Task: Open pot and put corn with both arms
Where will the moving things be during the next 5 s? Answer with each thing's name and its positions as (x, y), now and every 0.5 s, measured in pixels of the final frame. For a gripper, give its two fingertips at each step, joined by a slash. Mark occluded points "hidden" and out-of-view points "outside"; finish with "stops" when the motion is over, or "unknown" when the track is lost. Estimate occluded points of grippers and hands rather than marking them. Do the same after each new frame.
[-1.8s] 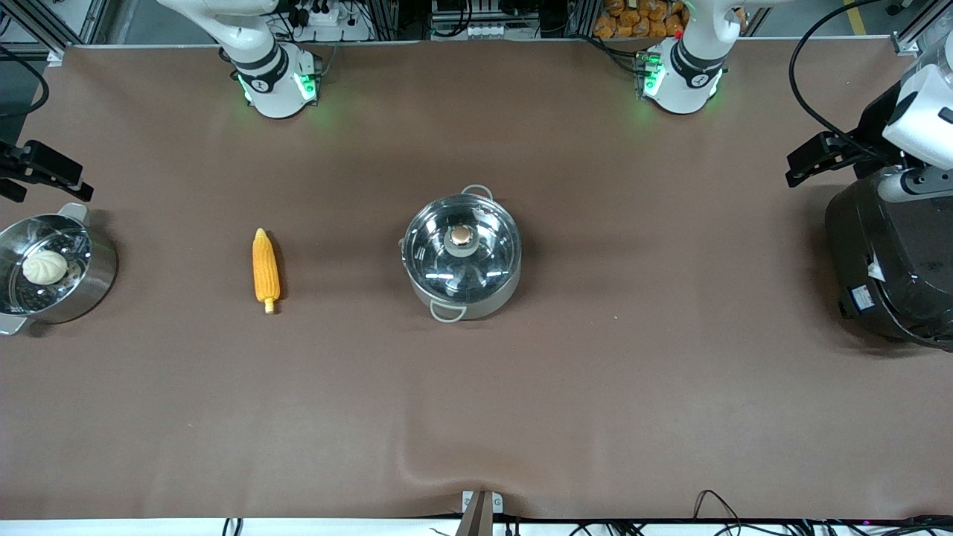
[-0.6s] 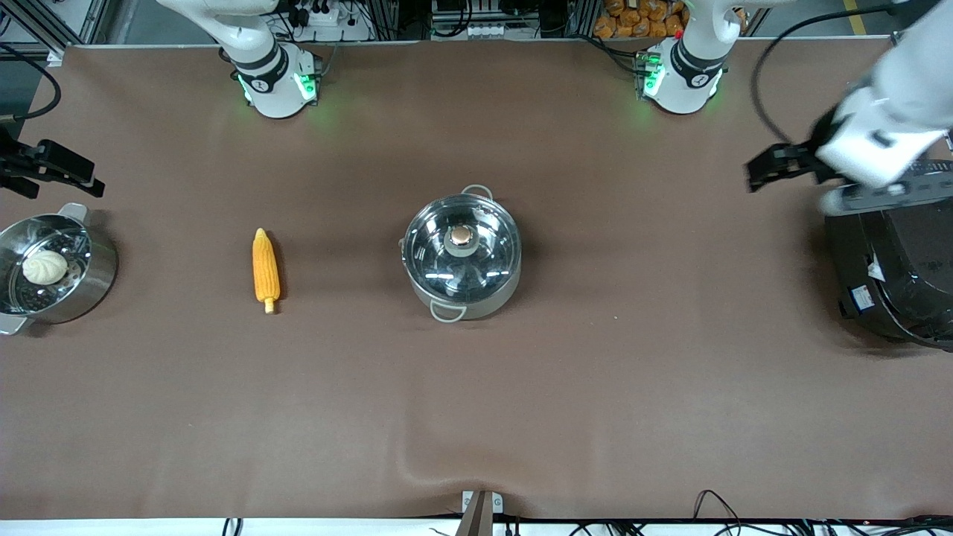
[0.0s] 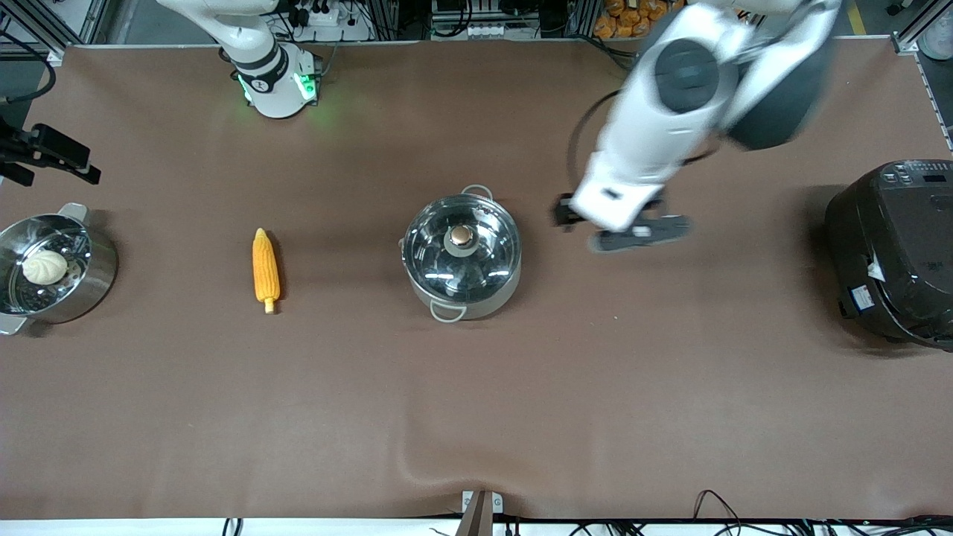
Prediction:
glass pot lid: (462, 247) (462, 247) (462, 247) (462, 247) (462, 247) (462, 247) (468, 246) (508, 246) (620, 261) (699, 285) (706, 292)
robot's left gripper: (565, 227)/(617, 217) (461, 236)/(505, 220) (441, 238)/(482, 223) (442, 241)/(479, 228) (449, 243)/(473, 235) (449, 243)/(471, 236) (449, 243)/(471, 236) (482, 230)/(506, 221) (621, 259)/(649, 252) (714, 283)/(741, 280) (696, 288)/(720, 286)
robot's right gripper: (35, 180)/(97, 178) (40, 183)/(101, 180) (69, 211)/(125, 209) (124, 254)/(170, 252) (186, 268)/(228, 262) (222, 269)/(261, 260) (228, 275)/(266, 265) (236, 275)/(273, 264) (241, 273)/(277, 262) (254, 271)/(271, 266) (242, 268)/(257, 263)

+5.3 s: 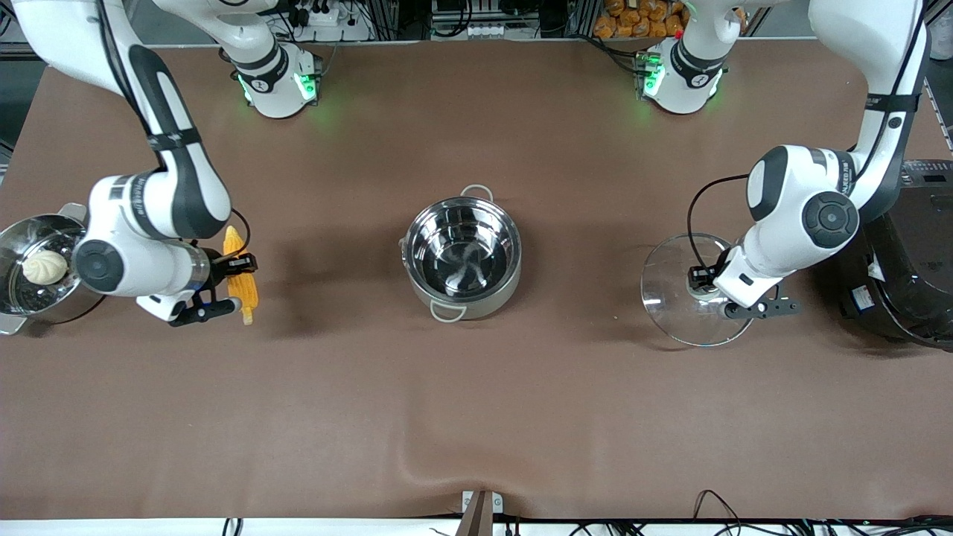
yellow corn cob: (240, 274) (315, 267) (372, 262) (430, 257) (465, 255) stops
robot's left gripper: (696, 286)/(718, 284) (690, 286)/(712, 284) (685, 286)/(706, 284) (681, 288)/(702, 286) (680, 289)/(703, 287) (692, 303)/(733, 298) (778, 272)/(833, 264) (806, 213)/(868, 204) (811, 202)/(874, 194) (809, 190)/(873, 185) (813, 187)/(878, 182)
robot's right gripper: (237, 272)/(252, 268) (312, 264)/(327, 258) (415, 247)/(431, 241) (447, 243)/(463, 237) (457, 249)/(473, 244) (451, 251)/(477, 242) (434, 254)/(474, 241) (335, 294)/(380, 290) (204, 299)/(252, 296) (97, 254)/(149, 251) (53, 192)/(113, 187)

